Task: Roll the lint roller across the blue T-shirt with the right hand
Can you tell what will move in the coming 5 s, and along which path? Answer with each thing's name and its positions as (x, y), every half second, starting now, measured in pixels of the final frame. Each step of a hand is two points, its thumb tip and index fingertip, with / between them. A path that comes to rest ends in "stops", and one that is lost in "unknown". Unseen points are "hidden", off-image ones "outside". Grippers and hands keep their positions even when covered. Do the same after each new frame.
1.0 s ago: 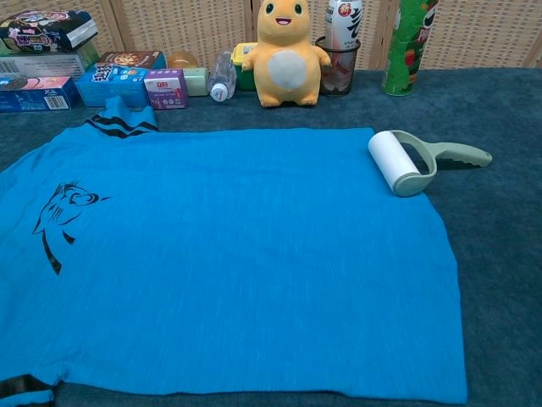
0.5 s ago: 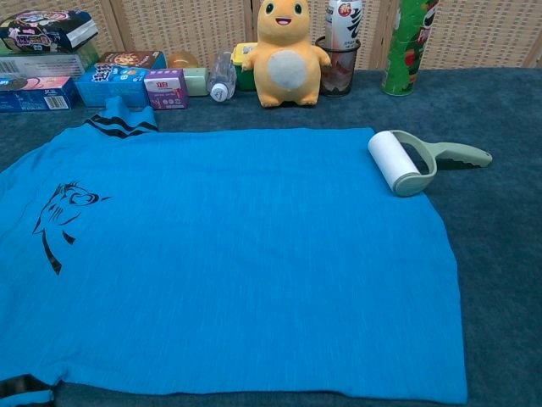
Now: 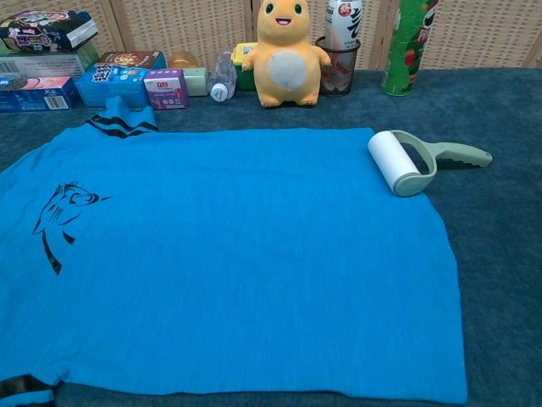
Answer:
pale green lint roller: (419, 161) (419, 161) (419, 161) (419, 162) (423, 157) (404, 139) (331, 129) (280, 144) (264, 168) (285, 174) (347, 164)
five-fingered robot hand: outside (538, 181)/(491, 105) (477, 184)/(432, 124) (453, 194)/(425, 140) (451, 156)/(429, 151) (433, 135)/(411, 131) (360, 119)/(338, 116) (307, 132)/(288, 130) (290, 154)/(274, 150) (311, 159)/(295, 155) (375, 149)/(355, 147)

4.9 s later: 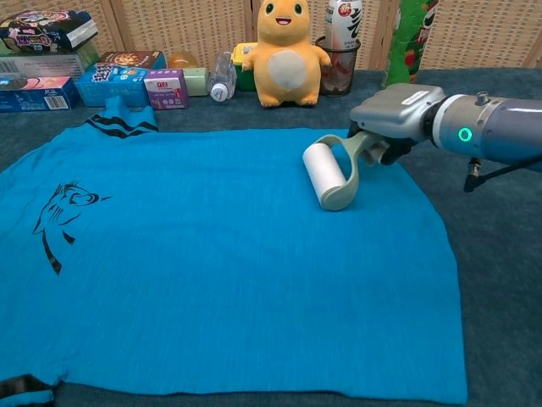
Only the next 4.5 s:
pale green lint roller: (344, 165) (361, 161) (316, 169) (272, 180) (282, 181) (369, 169) (404, 158) (449, 137) (464, 145) (465, 148)
five-fingered robot hand: (372, 150)/(351, 148) (389, 146)/(368, 143) (345, 151)/(326, 148) (300, 162)/(283, 159) (310, 163)/(292, 159) (396, 152)/(376, 147) (429, 138)/(408, 136) (476, 122)/(456, 119) (487, 154)/(447, 106) (526, 137)/(484, 55)

